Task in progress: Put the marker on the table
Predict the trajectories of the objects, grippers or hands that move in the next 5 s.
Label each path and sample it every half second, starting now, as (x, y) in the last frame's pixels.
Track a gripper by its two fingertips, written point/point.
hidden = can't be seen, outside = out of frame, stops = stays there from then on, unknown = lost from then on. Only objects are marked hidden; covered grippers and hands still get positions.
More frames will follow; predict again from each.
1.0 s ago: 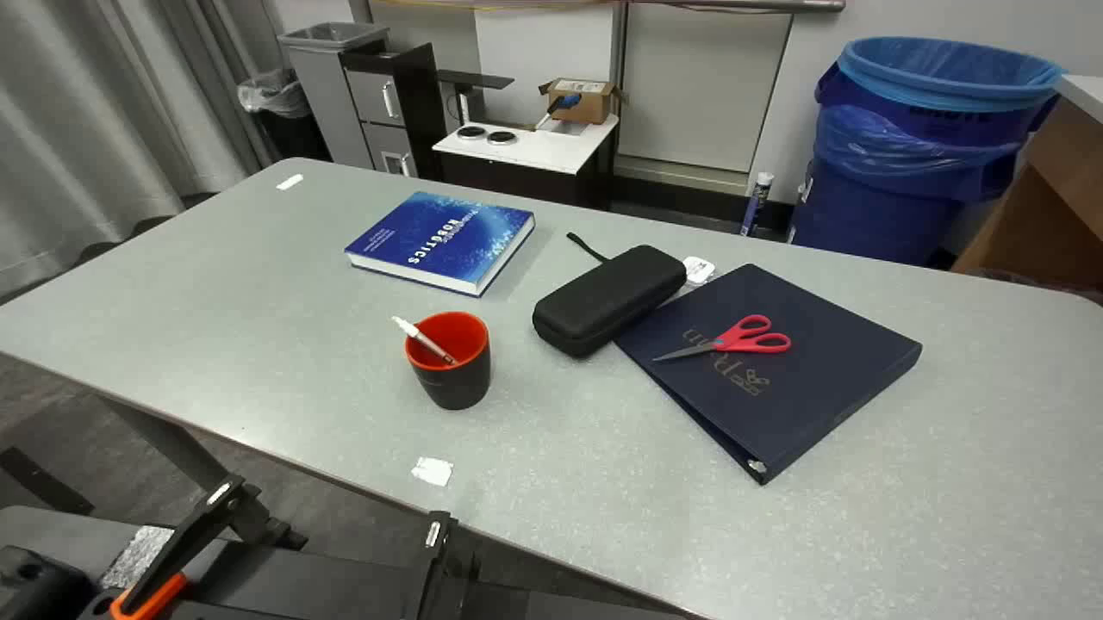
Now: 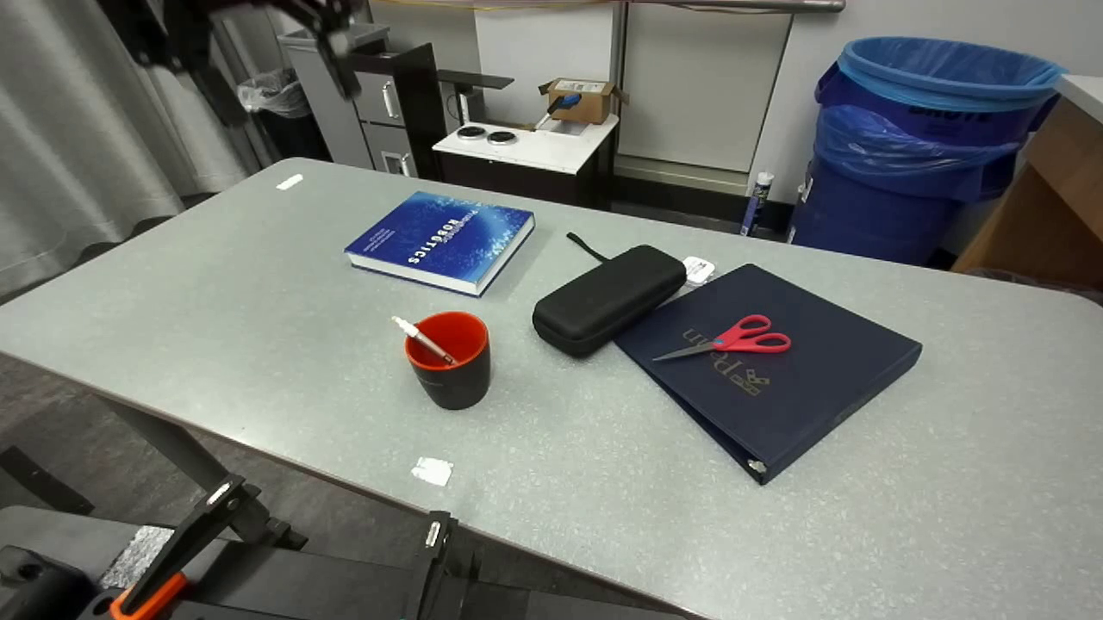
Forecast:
white marker pen: (429, 344) (429, 344) (429, 344) (429, 344) (429, 344) (430, 347) (426, 341) (394, 302) (340, 243) (360, 291) (355, 298)
black robot gripper: (234, 122)/(352, 95) (275, 249)/(378, 230) (301, 273)/(396, 256) (351, 313)/(432, 302) (379, 341)/(442, 333) (400, 342)/(430, 335) (406, 325)/(420, 321) (372, 285)/(390, 281) (314, 229)/(333, 224) (340, 277)/(357, 274) (341, 281)/(357, 279)

